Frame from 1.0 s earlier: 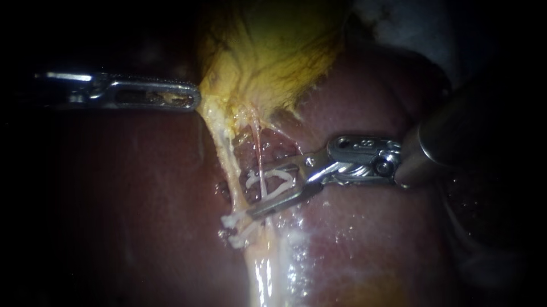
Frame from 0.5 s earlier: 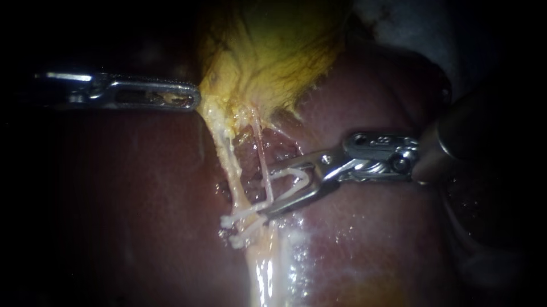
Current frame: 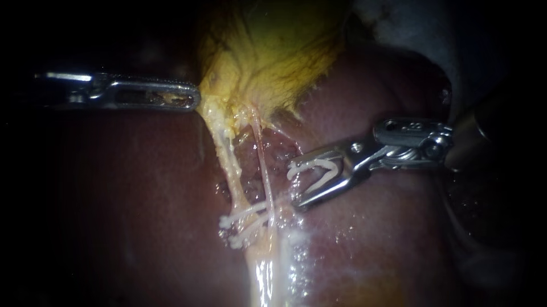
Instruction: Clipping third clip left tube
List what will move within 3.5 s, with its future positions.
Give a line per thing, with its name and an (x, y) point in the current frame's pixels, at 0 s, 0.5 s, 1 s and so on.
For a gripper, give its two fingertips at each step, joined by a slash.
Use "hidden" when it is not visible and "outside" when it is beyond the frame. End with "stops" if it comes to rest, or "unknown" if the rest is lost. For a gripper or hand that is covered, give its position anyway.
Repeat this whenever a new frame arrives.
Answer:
white surgical clip: (314, 176) (306, 175) (287, 192) (273, 195) (250, 196) (230, 194) (221, 174) (215, 173)
right gripper: (290, 163)/(296, 206) (279, 163)/(290, 206) (261, 181)/(273, 225) (249, 184)/(259, 226) (226, 187)/(232, 224) (205, 183)/(212, 218) (195, 166)/(201, 196) (189, 174)/(192, 189)

